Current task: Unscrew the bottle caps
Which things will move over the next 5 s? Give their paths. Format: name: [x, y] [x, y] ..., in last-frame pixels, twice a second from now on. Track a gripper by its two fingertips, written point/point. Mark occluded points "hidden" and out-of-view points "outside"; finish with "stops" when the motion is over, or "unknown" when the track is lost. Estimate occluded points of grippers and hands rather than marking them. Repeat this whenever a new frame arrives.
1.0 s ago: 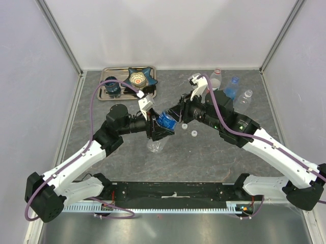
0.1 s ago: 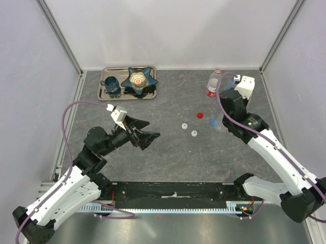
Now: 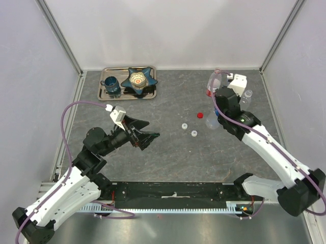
clear bottle with blue label: [220, 111] [198, 93] [192, 91] stops
robot's right gripper: [224, 98]/[230, 100] [198, 80]/[204, 80] [192, 77]/[197, 77] [191, 77]/[197, 78] [186, 80]/[193, 81] [185, 82]/[195, 82] [185, 81]/[196, 82] [185, 81]/[196, 82] [185, 82]/[196, 82] [184, 79]/[196, 79] [185, 74]/[195, 74]

